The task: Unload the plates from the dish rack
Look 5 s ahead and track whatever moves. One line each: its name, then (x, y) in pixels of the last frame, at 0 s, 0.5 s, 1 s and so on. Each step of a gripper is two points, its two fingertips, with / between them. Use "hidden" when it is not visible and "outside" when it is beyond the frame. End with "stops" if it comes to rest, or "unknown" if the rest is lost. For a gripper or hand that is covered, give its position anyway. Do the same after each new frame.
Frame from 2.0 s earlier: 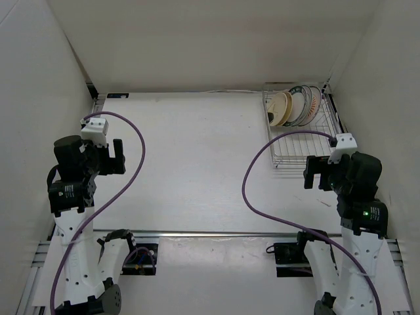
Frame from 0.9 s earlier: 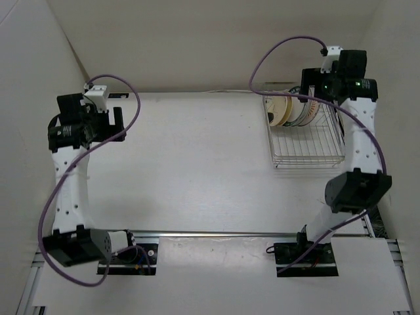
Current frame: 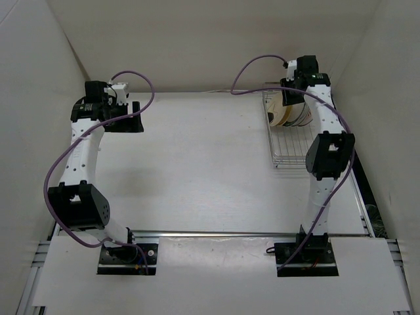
cream plate with dark patch: (277, 109) (277, 109) (277, 109) (271, 96) (237, 121) (200, 153) (191, 154) (187, 155) (183, 151) (164, 125) (139, 114)
robot's left gripper: (122, 129)/(143, 129) (122, 130)/(143, 131) (122, 132)/(143, 132) (124, 137)/(145, 137) (152, 147)/(165, 150) (167, 155)/(173, 156) (171, 156)/(173, 156) (170, 155)/(171, 155) (169, 155)/(169, 155) (153, 133)/(153, 132) (129, 121)/(129, 121)
robot's right gripper: (284, 105)/(291, 104) (284, 104)/(288, 103) (286, 100)/(287, 99) (298, 77)/(298, 77) (232, 146)/(232, 146) (207, 142)/(207, 142) (198, 140)/(198, 140) (196, 142)/(199, 141) (225, 131)/(238, 124) (296, 134)/(317, 128) (313, 168)/(337, 161)

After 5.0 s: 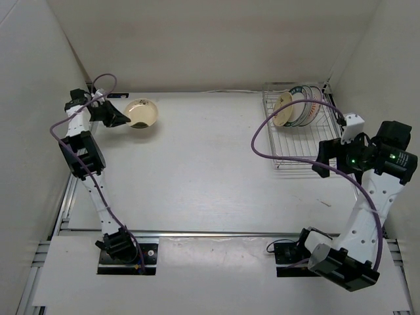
cream plate with dark patch: (140, 114) (128, 122) stops
beige plate with small motifs: (283, 109) (283, 109) (283, 109) (283, 109) (283, 109) (283, 109) (283, 109) (283, 109) (290, 98) (266, 101) (215, 158)
robot's left gripper: (130, 121)/(130, 120) (118, 129)/(118, 128) (111, 133)/(119, 123) (100, 136)/(113, 126) (127, 109)/(147, 114) (138, 134)/(156, 140) (140, 137)/(157, 141) (141, 138)/(158, 142) (141, 138)/(158, 142) (144, 138)/(160, 142) (161, 146)/(170, 144)
robot's right gripper: (314, 167)/(338, 161) (305, 172)/(328, 168) (303, 172)/(325, 169) (313, 149)/(337, 150) (302, 117)/(326, 114) (287, 105)/(301, 102) (286, 105)/(298, 102) (291, 102)/(293, 102) (298, 93)/(298, 93) (282, 83)/(283, 83) (220, 152)/(220, 152)

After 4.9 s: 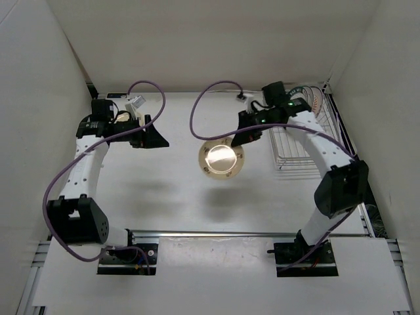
beige plate with small motifs: (221, 158) (193, 158) (186, 152) (182, 148) (158, 132) (125, 109) (123, 116) (126, 122) stops
robot's left gripper: (158, 143)/(168, 143) (165, 147)/(173, 145) (168, 147)/(172, 146) (169, 148)/(170, 147) (158, 126)/(159, 126) (116, 116)/(117, 115) (112, 123)/(112, 122) (115, 127)/(116, 125) (113, 130)/(120, 122) (109, 129)/(119, 120) (137, 106)/(154, 105)
robot's right gripper: (232, 144)/(232, 144) (201, 146)/(201, 145) (192, 138)/(192, 138) (190, 137)/(198, 135) (239, 135)/(255, 125) (297, 163)/(319, 153) (294, 177)/(316, 169) (290, 178)/(311, 171) (287, 181)/(307, 175) (287, 176)/(308, 172) (305, 125)/(329, 123)

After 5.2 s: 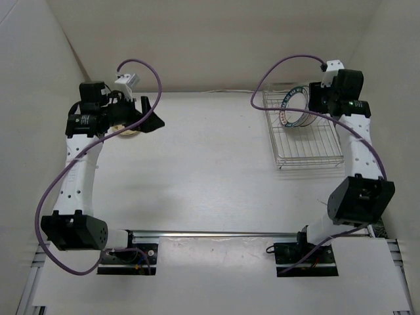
white plate with green lettered rim: (294, 106) (294, 106) (294, 106) (294, 106) (295, 105) (297, 96) (278, 99) (222, 161) (207, 158) (198, 156) (197, 155)
robot's left gripper: (148, 119)/(164, 123) (154, 131)/(168, 135) (155, 134)/(168, 137) (155, 136)/(168, 138) (155, 136)/(168, 138) (155, 136)/(168, 138) (159, 138)/(170, 140) (169, 145)/(176, 143) (177, 150)/(183, 147) stops
robot's right gripper: (310, 105)/(325, 104) (304, 103)/(308, 102) (306, 97)/(310, 96) (305, 98)/(309, 97) (305, 97)/(305, 97) (316, 83)/(316, 83) (292, 88)/(292, 88) (231, 150)/(231, 150) (210, 145)/(210, 145) (207, 142)/(207, 142) (206, 141)/(206, 141)

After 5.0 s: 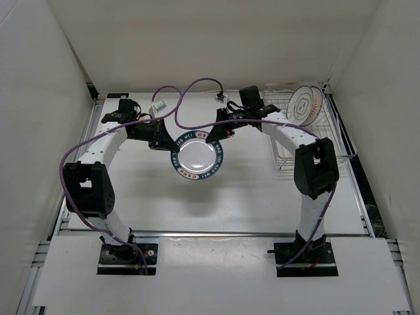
white plate with green lettered rim: (197, 155) (197, 152) (201, 128) (198, 126) (196, 127) stops
white plate with thin dark rings: (301, 106) (301, 106) (301, 106) (301, 106) (301, 106) (301, 106) (301, 106) (301, 106) (301, 106) (302, 106) (306, 91)
robot's left gripper: (180, 149)/(180, 149) (180, 148)/(180, 148) (185, 127)/(185, 127) (183, 128)/(184, 128) (175, 128)/(182, 124) (164, 128)/(176, 123) (163, 115)/(178, 116) (165, 135)/(179, 138) (169, 140)/(181, 142) stops
robot's right gripper: (206, 141)/(206, 141) (223, 132)/(233, 128) (298, 131)/(316, 127) (313, 155)/(336, 146) (306, 154)/(328, 149) (318, 126)/(343, 123) (312, 109)/(329, 108) (312, 105)/(322, 104) (311, 104)/(318, 103) (314, 101)/(314, 101) (321, 85)/(322, 85)

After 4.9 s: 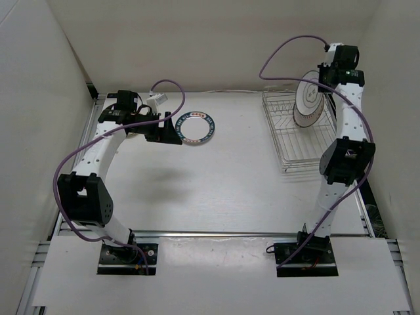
white plate with thin dark rings: (309, 93) (272, 106) (210, 158) (202, 155) (201, 152) (204, 143) (195, 126) stops
robot's left gripper: (170, 141)/(182, 142) (171, 140)/(183, 141) (179, 147)/(187, 145) (186, 149)/(188, 148) (185, 147)/(186, 147) (193, 142)/(193, 142) (179, 128)/(179, 127) (180, 130)/(180, 129) (180, 129)/(185, 126) (173, 122)/(184, 117) (174, 125)/(188, 122)
robot's right gripper: (321, 88)/(322, 88) (286, 99)/(286, 99) (221, 145)/(221, 145) (213, 143)/(213, 143) (216, 143)/(220, 142) (251, 146)/(259, 140) (289, 161)/(304, 155) stops

